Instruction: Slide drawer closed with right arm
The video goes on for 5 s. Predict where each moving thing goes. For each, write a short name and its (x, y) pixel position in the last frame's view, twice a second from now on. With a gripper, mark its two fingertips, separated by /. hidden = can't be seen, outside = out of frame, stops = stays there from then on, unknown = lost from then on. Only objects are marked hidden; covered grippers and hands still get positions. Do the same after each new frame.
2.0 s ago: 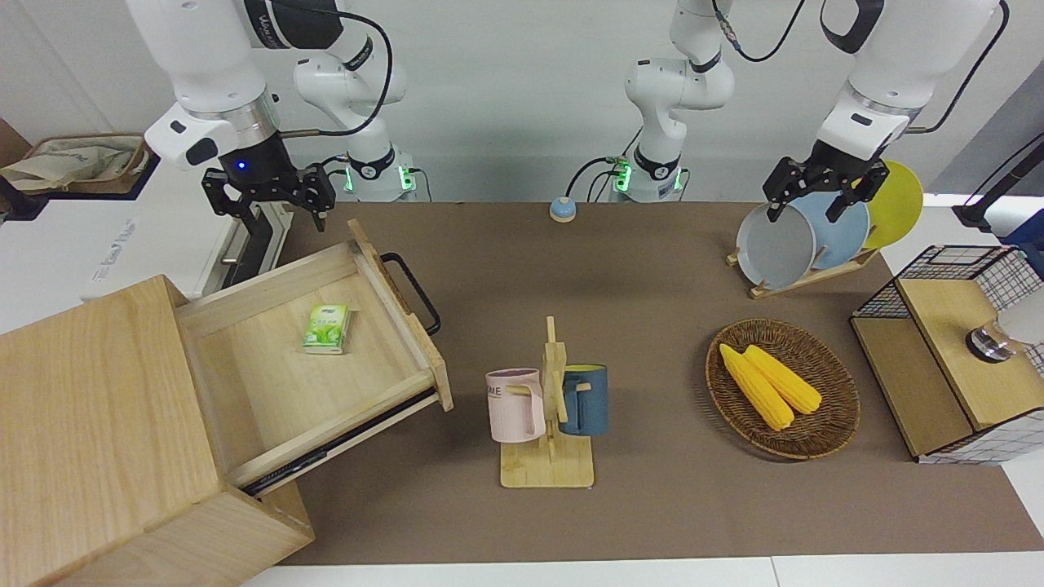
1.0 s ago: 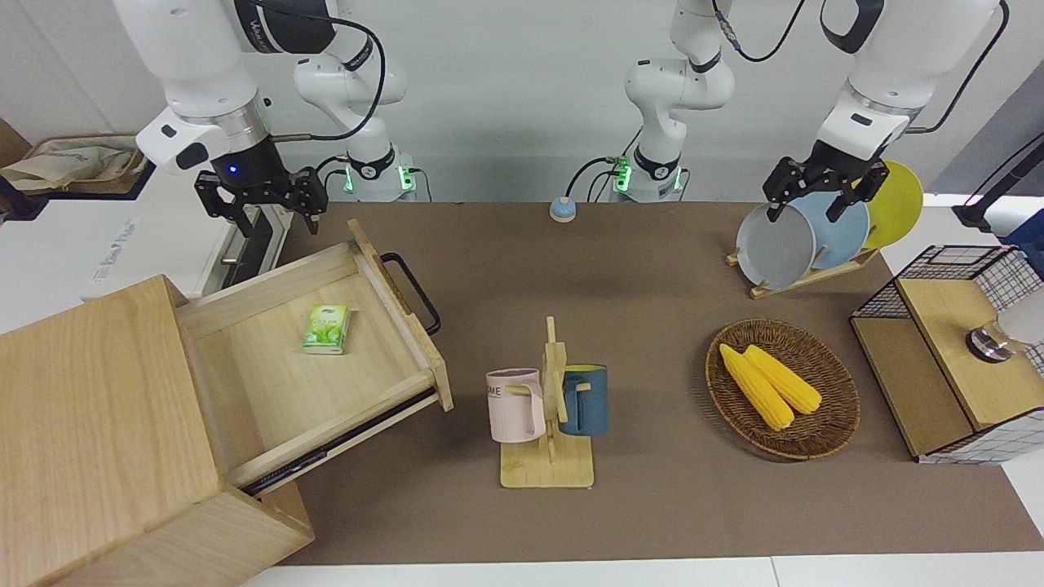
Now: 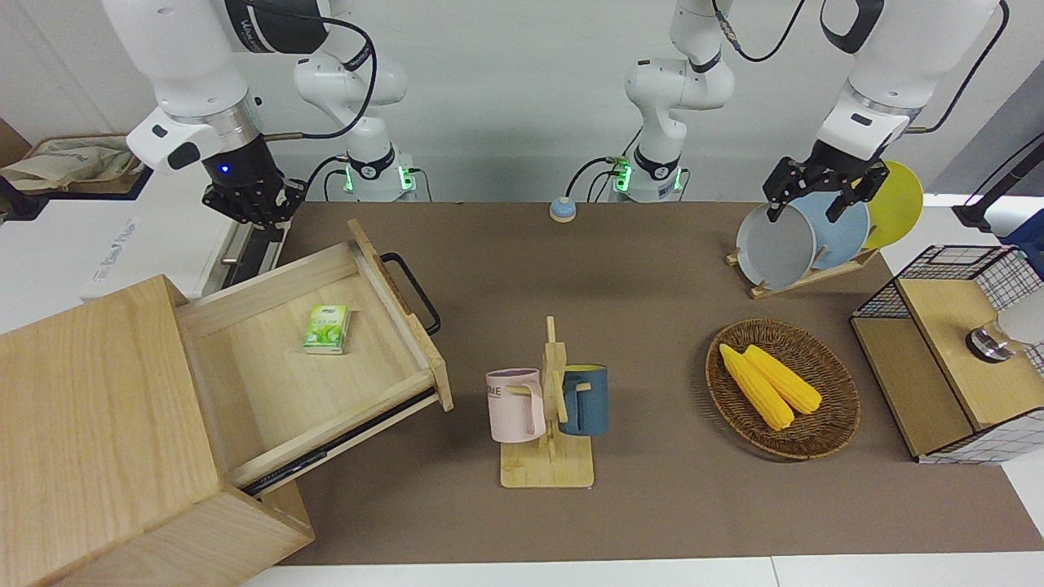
wooden drawer with black handle: (310, 357) (310, 357) (310, 357) (310, 357) (310, 357) (310, 357) (310, 357) (310, 357) (310, 357) (297, 364) (275, 374)
small green packet: (326, 328) (326, 328) (326, 328) (326, 328) (326, 328) (326, 328) (326, 328) (326, 328) (326, 328) (312, 334) (290, 345)
robot's right gripper: (278, 238)/(279, 238) (301, 228)/(301, 228) (363, 215)/(364, 215) (407, 216)/(408, 216) (452, 235)/(452, 235) (467, 260)/(467, 260) (467, 286)/(467, 287) (461, 303)/(461, 303) (457, 315)/(457, 315) (441, 331)/(442, 331) (415, 348)/(415, 348)

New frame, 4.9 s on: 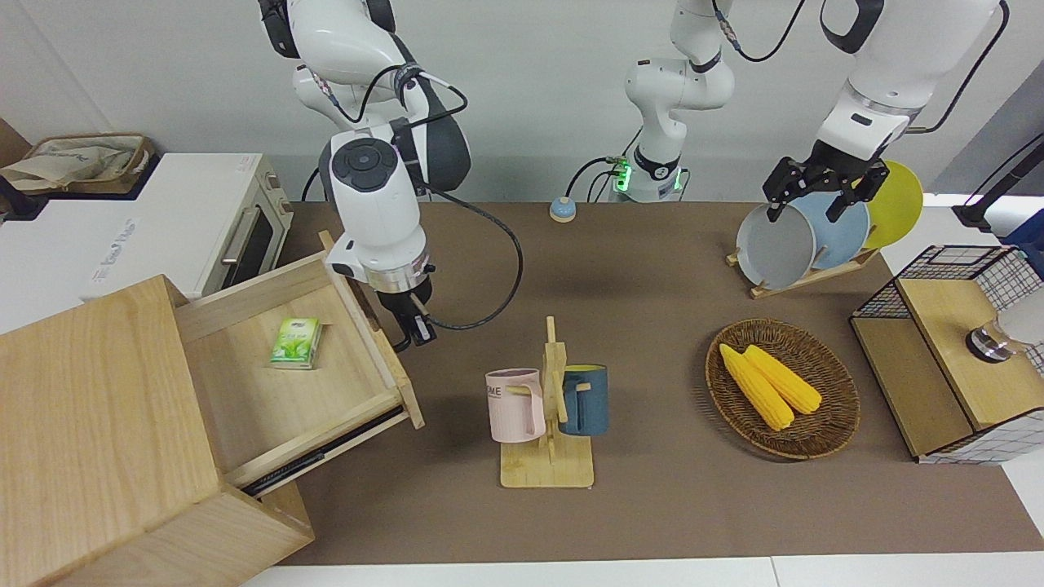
wooden drawer with black handle: (281, 372) (261, 381) (230, 395) (202, 408) (175, 420) (153, 431) (134, 440) stops
small green packet: (295, 342) (275, 351) (243, 365) (214, 378) (189, 390) hidden hidden hidden hidden hidden hidden
robot's right gripper: (420, 342)/(421, 343) (406, 356)/(406, 357) (376, 370)/(376, 370) (344, 376)/(344, 377) (312, 381)/(313, 381) (274, 383)/(275, 384) (274, 384)/(275, 384) (274, 384)/(275, 384) (282, 384)/(283, 384) (336, 348)/(336, 348) (344, 283)/(344, 283)

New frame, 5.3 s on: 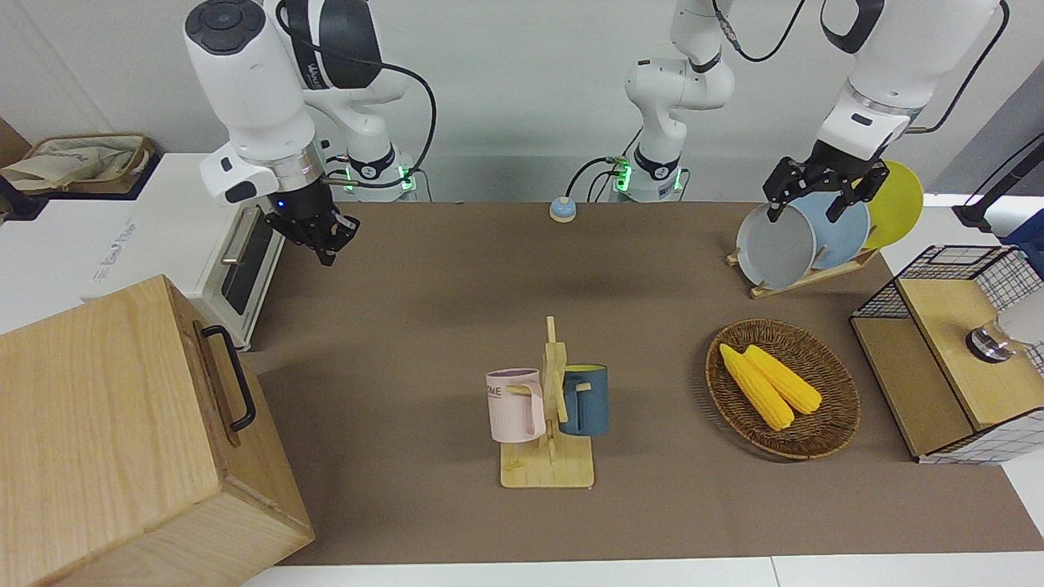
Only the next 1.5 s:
robot's right gripper: (329, 261)/(329, 262) (297, 244)/(297, 244) (276, 240)/(308, 239) (251, 233)/(311, 232)

